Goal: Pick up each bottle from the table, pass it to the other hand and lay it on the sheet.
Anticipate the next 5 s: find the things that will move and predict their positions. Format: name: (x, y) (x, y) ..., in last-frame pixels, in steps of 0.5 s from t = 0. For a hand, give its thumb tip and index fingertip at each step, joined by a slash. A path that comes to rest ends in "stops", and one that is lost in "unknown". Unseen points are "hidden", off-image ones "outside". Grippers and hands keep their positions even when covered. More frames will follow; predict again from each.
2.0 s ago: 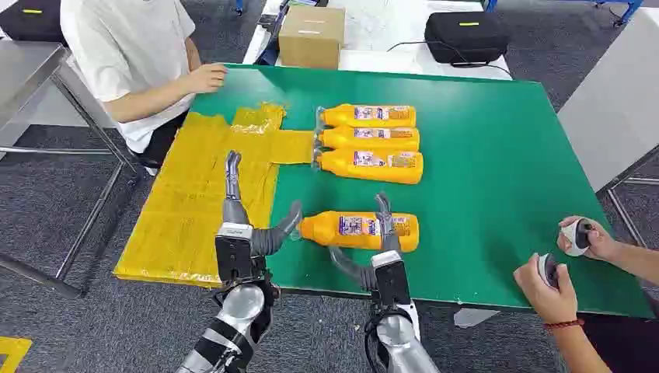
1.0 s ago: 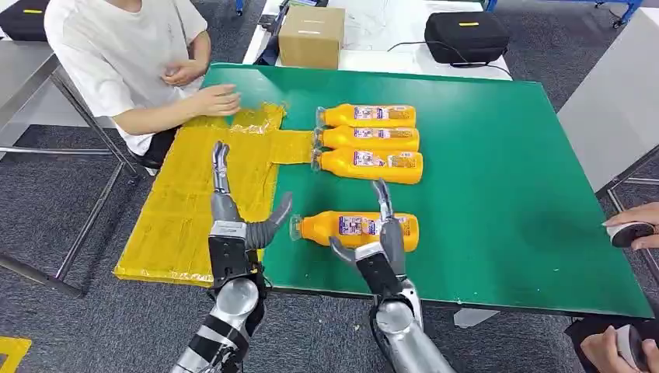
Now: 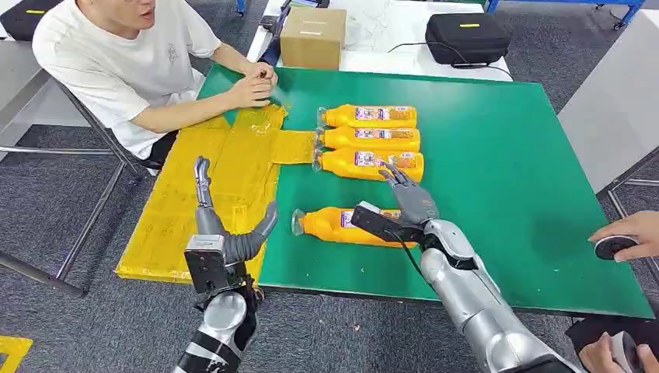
orange detergent bottle: (358, 227) (359, 222) (359, 216) (359, 211) (352, 211) (375, 202) (383, 196) (291, 224) (243, 238) (220, 246) (217, 230)
grey and black handheld controller: (616, 247) (615, 247) (615, 247) (615, 247) (645, 237) hidden hidden hidden hidden hidden hidden
left robot hand: (273, 203)/(205, 159) (277, 208)/(212, 162) (281, 213)/(220, 166) (285, 217)/(228, 170) (282, 215)/(224, 169) (286, 240)/(253, 197) (302, 285)/(295, 212) (300, 276)/(285, 205) (292, 273)/(280, 206) (269, 280)/(261, 221) (262, 263)/(232, 220)
right robot hand: (369, 209)/(382, 170) (371, 217)/(386, 181) (373, 225)/(390, 192) (376, 233)/(394, 203) (378, 248)/(389, 207) (369, 250)/(402, 219) (373, 250)/(408, 221) (312, 281)/(329, 229) (282, 296)/(290, 231) (269, 307)/(267, 231) (287, 316)/(276, 242)
operator's left hand: (644, 347)/(606, 335) (642, 349)/(603, 337) (639, 351)/(600, 338) (637, 353)/(597, 340) (638, 364)/(618, 368) outside outside outside outside outside outside
operator's right hand: (617, 257)/(590, 239) (616, 254)/(592, 239) (616, 252)/(593, 239) (616, 250)/(595, 239) (655, 229)/(627, 222) (657, 294)/(651, 276) outside outside outside outside outside

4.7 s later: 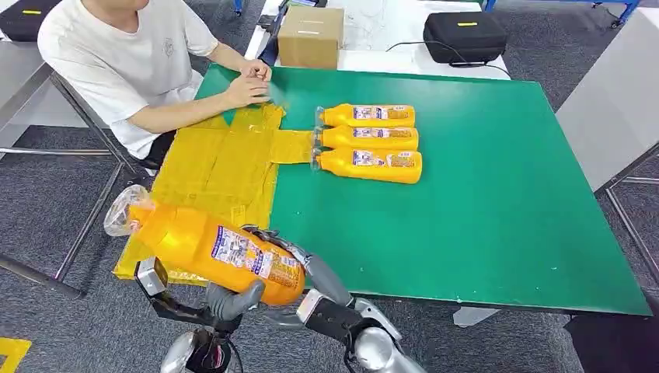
orange detergent bottle: (211, 250) (220, 220) (228, 205) (237, 204) (247, 205) (258, 214) (263, 215) (256, 202) (235, 163) (217, 130) (217, 130)
orange detergent bottle: (370, 165) (370, 165) (375, 173) (384, 187) (392, 207) (388, 241) (388, 241) (387, 240) (384, 236) (382, 232) (379, 227)
grey and black handheld controller: hidden (541, 369) (532, 359) (516, 341) (506, 326) (551, 327) (598, 322) hidden hidden hidden hidden
left robot hand: (259, 284)/(250, 228) (263, 253)/(222, 216) (257, 235)/(216, 205) (243, 231)/(230, 195) (233, 229)/(245, 187) (247, 238)/(262, 187) (257, 205)/(256, 149) (252, 148)/(211, 85) (221, 163)/(160, 100) (195, 175)/(118, 113) (205, 174)/(132, 112)
right robot hand: (264, 312)/(257, 232) (299, 318)/(285, 247) (317, 318)/(299, 253) (320, 314)/(301, 252) (323, 309)/(303, 251) (328, 304)/(307, 246) (332, 302)/(311, 241) (341, 295)/(329, 233) (372, 270)/(375, 214) (399, 248)/(414, 197) (396, 242)/(409, 199)
left hand of person in white shirt: (255, 79)/(270, 86) (257, 79)/(272, 85) (285, 101)/(299, 109) (333, 142)/(349, 154) (375, 182)/(390, 199) (354, 170)/(368, 188) (295, 124)/(312, 136) (241, 158)/(257, 169) (210, 125)/(224, 136) (187, 96)/(199, 106) (216, 91)/(228, 98)
right hand of person in white shirt: (255, 71)/(266, 79) (257, 72)/(269, 80) (260, 78)/(272, 85) (263, 88)/(275, 95) (266, 97)/(277, 103) (266, 96)/(277, 102) (265, 95)/(276, 100) (265, 97)/(276, 102) (262, 94)/(273, 99) (259, 90)/(270, 95) (257, 83)/(267, 89)
operator's left hand: outside (559, 365)/(528, 364) (550, 355)/(519, 354) (533, 336)/(501, 335) (524, 321)/(489, 319) (574, 321)/(530, 313) (624, 319)/(578, 298) outside outside outside outside

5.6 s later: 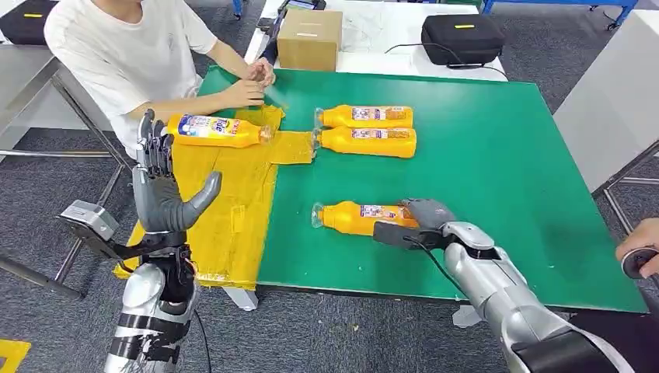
orange detergent bottle: (376, 219) (366, 212) (357, 204) (313, 217) (260, 236) (241, 231) (227, 221) (222, 206) (249, 203) (248, 194) (243, 199)
orange detergent bottle: (370, 139) (370, 139) (370, 139) (370, 139) (370, 139) (370, 139) (370, 139) (370, 139) (370, 139) (370, 142) (371, 170)
left robot hand: (217, 173)/(150, 110) (240, 213)/(187, 151) (262, 254)/(224, 193) (277, 267)/(247, 201) (291, 274)/(267, 202) (279, 264)/(267, 208) (263, 251)/(249, 204) (257, 233)/(220, 201) (255, 229)/(232, 186) (239, 217)/(245, 173) (246, 208)/(258, 160)
right robot hand: (391, 235)/(402, 202) (377, 241)/(395, 203) (363, 246)/(388, 205) (331, 263)/(344, 214) (295, 283)/(290, 225) (276, 286)/(272, 218) (265, 296)/(282, 225) (289, 294)/(293, 228) (296, 291)/(291, 223) (295, 293)/(279, 226) (295, 289)/(276, 223)
left hand of person in white shirt: (252, 83)/(265, 89) (253, 83)/(265, 89) (253, 83)/(266, 89) (253, 83)/(266, 88) (253, 83)/(266, 88) (253, 82)/(266, 88) (253, 82)/(266, 88) (248, 75)/(260, 84) (271, 69)/(281, 81) (343, 103)/(356, 122) (362, 139)/(374, 161)
right hand of person in white shirt: (254, 75)/(263, 82) (254, 76)/(264, 82) (254, 77)/(264, 82) (254, 77)/(265, 82) (254, 76)/(265, 82) (254, 77)/(265, 83) (254, 77)/(264, 83) (257, 79)/(266, 85) (260, 88)/(271, 95) (260, 92)/(272, 99) (260, 94)/(272, 100)

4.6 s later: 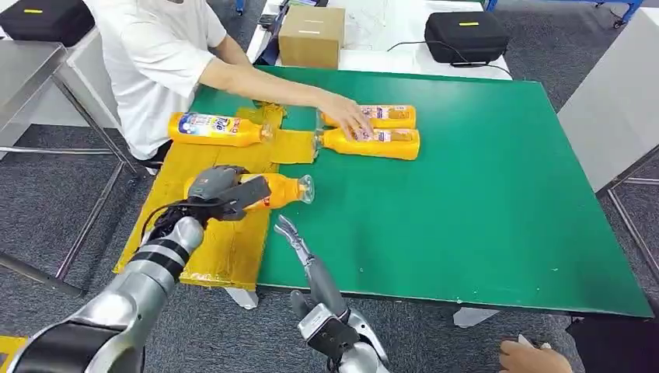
orange detergent bottle: (246, 192) (243, 200) (239, 209) (234, 214) (231, 214) (206, 161) (206, 156) stops
orange detergent bottle: (370, 142) (371, 178) (372, 213) (368, 241) (364, 244) (364, 241) (366, 230) (366, 223) (364, 225) (372, 223) (390, 215)
grey and black handheld controller: hidden hidden hidden hidden hidden (628, 238) (620, 254) (613, 263) (610, 260) (610, 258) hidden
left robot hand: (236, 214)/(247, 171) (248, 207)/(260, 158) (260, 199)/(274, 145) (281, 176)/(285, 105) (264, 142)/(236, 64) (206, 182)/(152, 104) (217, 190)/(159, 119) (228, 198)/(171, 129) (234, 201)/(182, 130) (232, 207)/(178, 137) (228, 224)/(168, 156)
right robot hand: (295, 294)/(276, 227) (296, 288)/(276, 222) (297, 283)/(277, 218) (295, 278)/(274, 213) (277, 294)/(272, 217) (357, 287)/(359, 224) (375, 245)/(384, 198) (385, 223)/(396, 187) (390, 232)/(392, 196) (397, 237)/(398, 201) (390, 238)/(413, 210)
left hand of person in white shirt: (359, 111)/(373, 133) (362, 146)/(375, 168) (365, 181)/(376, 202) (364, 209)/(373, 230) (229, 185)/(239, 202) (184, 170)/(201, 152) (224, 112)/(237, 110) (248, 81)/(261, 88) (249, 86)/(262, 93) stops
right hand of person in white shirt: (259, 93)/(272, 100) (260, 94)/(272, 100) (260, 95)/(272, 101) (261, 96)/(272, 101) (259, 96)/(271, 101) (259, 95)/(271, 100) (256, 83)/(265, 90) (252, 76)/(261, 85) (250, 79)/(259, 87) stops
operator's right hand: outside outside outside outside outside (633, 254)/(603, 232) (624, 269)/(596, 247) (616, 276)/(590, 256) (610, 273)/(590, 254) (609, 271)/(592, 252) outside

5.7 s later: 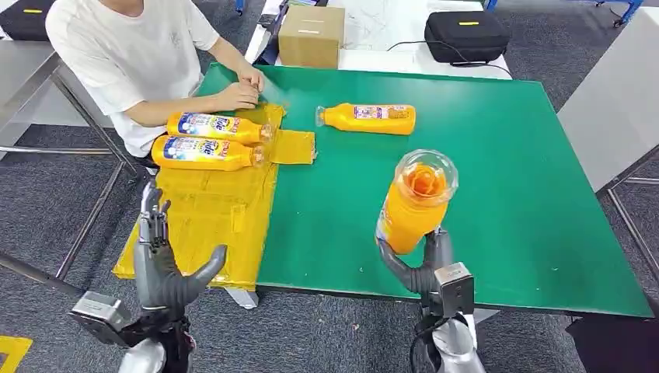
orange detergent bottle: (415, 204) (335, 215) (256, 227) (227, 230) (211, 232) (203, 232) (220, 219) (210, 203) (219, 207) (222, 220) (226, 217)
orange detergent bottle: (369, 119) (369, 119) (369, 119) (369, 119) (369, 119) (369, 119) (369, 119) (370, 126) (374, 171) (365, 226) (364, 231)
left robot hand: (222, 247)/(153, 183) (245, 259)/(186, 199) (268, 271)/(218, 215) (262, 268)/(222, 214) (249, 261)/(218, 208) (241, 254)/(220, 202) (250, 243)/(228, 197) (236, 223)/(194, 195) (226, 227)/(226, 183) (230, 236)/(236, 194) (238, 231)/(242, 188)
right robot hand: (380, 240)/(433, 223) (330, 259)/(361, 220) (280, 278)/(288, 217) (262, 280)/(257, 214) (251, 279)/(236, 212) (244, 277)/(229, 204) (274, 262)/(295, 175) (390, 233)/(417, 148) (418, 242)/(456, 148) (408, 243)/(437, 151) (401, 240)/(424, 153)
left hand of person in white shirt: (247, 87)/(259, 94) (247, 86)/(259, 93) (247, 86)/(259, 92) (247, 85)/(258, 92) (247, 85)/(258, 92) (247, 84)/(258, 92) (265, 84)/(277, 92) (343, 93)/(359, 104) (371, 147)/(384, 164) (363, 188)/(374, 208) (317, 143)/(332, 157)
right hand of person in white shirt: (246, 81)/(256, 90) (247, 81)/(257, 90) (247, 81)/(257, 90) (247, 81)/(257, 90) (247, 81)/(257, 90) (247, 81)/(258, 90) (250, 84)/(262, 92) (259, 94)/(271, 100) (259, 93)/(272, 99) (260, 99)/(272, 103) (261, 100)/(272, 105)

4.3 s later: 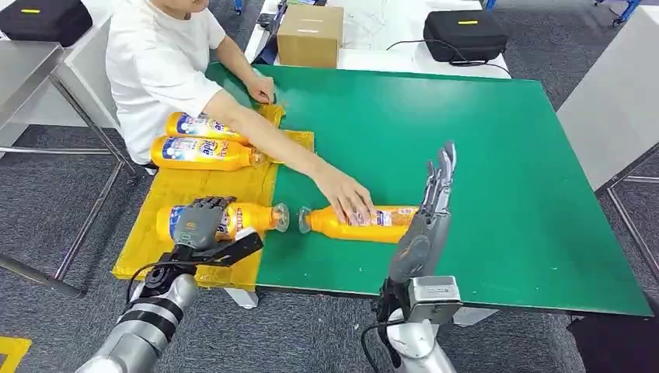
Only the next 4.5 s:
orange detergent bottle: (219, 222) (226, 217) (227, 217) (215, 203) (204, 189) (195, 177) stops
orange detergent bottle: (366, 224) (364, 230) (364, 232) (364, 232) (364, 232) (364, 230) (364, 223) (364, 216) (357, 193) (350, 172)
grey and black handheld controller: hidden hidden hidden hidden hidden (629, 268) (641, 267) (653, 267) hidden hidden
left robot hand: (226, 239)/(233, 199) (236, 232)/(240, 186) (242, 231)/(244, 190) (214, 220)/(184, 172) (186, 209)/(124, 155) (165, 201)/(78, 140) (173, 199)/(89, 136) (181, 197)/(99, 131) (221, 216)/(159, 148) (261, 235)/(216, 166)
right robot hand: (412, 244)/(444, 149) (403, 241)/(427, 152) (399, 238)/(418, 154) (388, 241)/(406, 171) (377, 245)/(395, 189) (370, 246)/(385, 203) (376, 242)/(386, 201) (382, 237)/(386, 200) (368, 228)/(381, 188) (352, 221)/(377, 176)
left hand of person in white shirt: (364, 193)/(374, 215) (360, 180)/(375, 197) (251, 87)/(267, 98) (212, 124)/(225, 118) (172, 161)/(184, 139) (149, 182)/(160, 150) (195, 139)/(206, 124) (240, 95)/(252, 98) (250, 86)/(262, 92) (250, 86)/(263, 92)
right hand of person in white shirt: (259, 98)/(271, 103) (262, 100)/(273, 104) (259, 99)/(271, 106) (258, 96)/(269, 104) (257, 94)/(268, 101) (255, 91)/(266, 98) (253, 86)/(264, 93) (252, 81)/(262, 89) stops
operator's right hand: outside outside outside outside outside (629, 282)/(607, 259) (641, 278)/(623, 258) (653, 275)/(640, 258) outside outside

